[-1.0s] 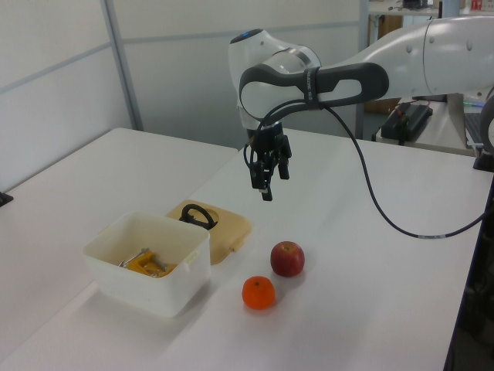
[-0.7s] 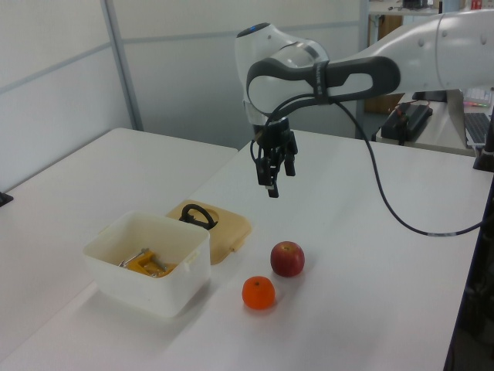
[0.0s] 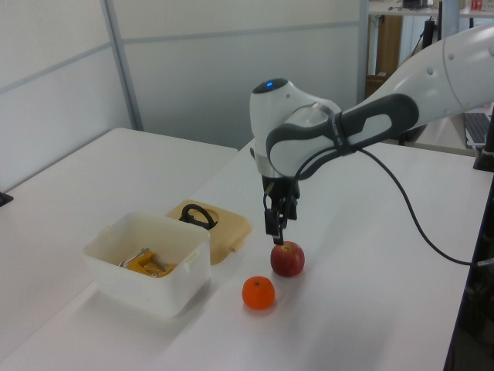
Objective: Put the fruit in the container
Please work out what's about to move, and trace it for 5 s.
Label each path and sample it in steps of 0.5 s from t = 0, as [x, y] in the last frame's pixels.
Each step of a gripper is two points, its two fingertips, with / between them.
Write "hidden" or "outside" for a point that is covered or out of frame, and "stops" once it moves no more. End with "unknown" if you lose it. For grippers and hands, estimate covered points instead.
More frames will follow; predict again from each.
red apple: [287, 259] [287, 259] [287, 257] [233, 213] [196, 219] [186, 251] [186, 260] stops
orange: [259, 293] [259, 293] [259, 293] [259, 293] [259, 293] [259, 293] [259, 293] [259, 293] [254, 285] [232, 250] [202, 225]
gripper: [292, 219]/[280, 242] [293, 238]/[284, 263] [292, 244]/[286, 268] [250, 190]/[236, 209] [198, 209]/[178, 227] [208, 207]/[185, 227] [269, 230]/[255, 256] [275, 269]/[266, 299] [269, 282]/[263, 308] [247, 241]/[238, 265] [205, 209]/[190, 229]

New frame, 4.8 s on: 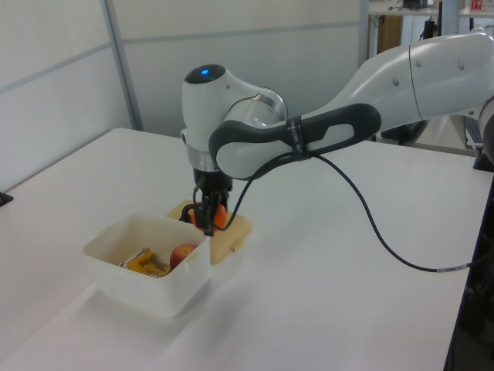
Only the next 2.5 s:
orange: [209, 216] [190, 241] [171, 272] [163, 288] stops
gripper: [224, 212]/[212, 234] [196, 224]/[179, 245] [232, 198]/[216, 223] [274, 173]/[261, 197] [281, 174]/[267, 194] [284, 171]/[271, 191]

